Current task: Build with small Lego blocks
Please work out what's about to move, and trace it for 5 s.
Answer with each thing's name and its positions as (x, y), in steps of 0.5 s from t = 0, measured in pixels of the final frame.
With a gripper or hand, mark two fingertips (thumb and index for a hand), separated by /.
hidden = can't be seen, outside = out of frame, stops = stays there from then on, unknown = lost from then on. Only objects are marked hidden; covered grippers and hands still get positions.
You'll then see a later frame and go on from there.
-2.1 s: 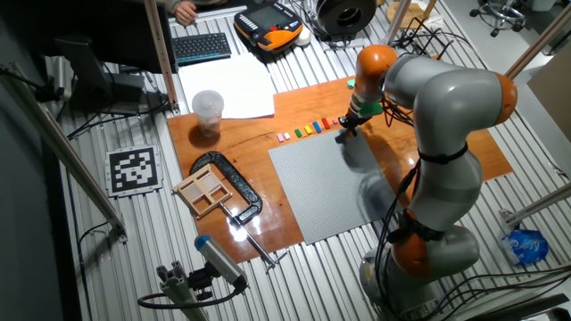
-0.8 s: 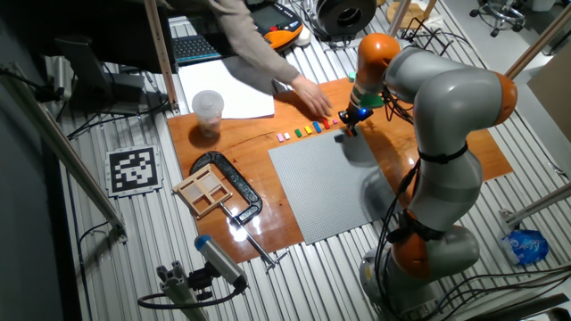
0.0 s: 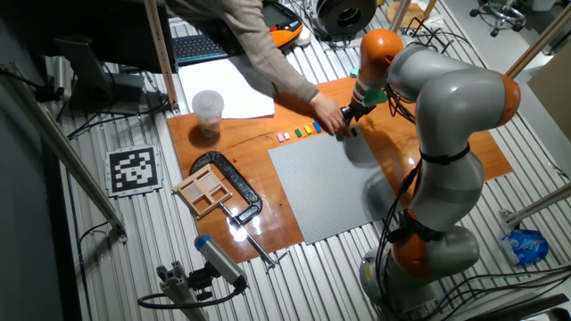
human hand: (345, 127)/(345, 136) (351, 128)/(349, 136) (348, 131)/(346, 140) (349, 131)/(347, 139) (350, 130)/(348, 137) (348, 129)/(346, 135) (342, 125)/(338, 132) (331, 114)/(328, 123) (302, 68)/(303, 75) (260, 2)/(264, 8) (231, 1)/(232, 6)

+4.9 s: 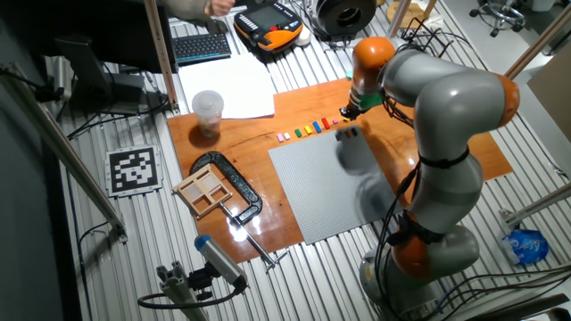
human hand: (231, 0)/(233, 4) (231, 5)/(231, 11) (231, 10)/(229, 17) stops
gripper: (351, 121)/(353, 120) (348, 122)/(350, 121) (347, 127)/(349, 126) (346, 130)/(348, 129) stops

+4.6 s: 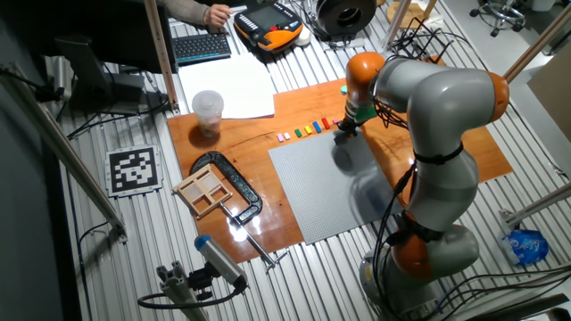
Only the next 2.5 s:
human hand: (230, 8)/(229, 15) (230, 8)/(229, 15) (230, 7)/(229, 14) (229, 7)/(228, 15) (219, 11)/(219, 19) (203, 15)/(204, 25)
gripper: (349, 133)/(349, 133) (348, 133)/(348, 133) (349, 132)/(349, 132) (351, 127)/(351, 127) (353, 122)/(353, 122) (354, 120)/(354, 120)

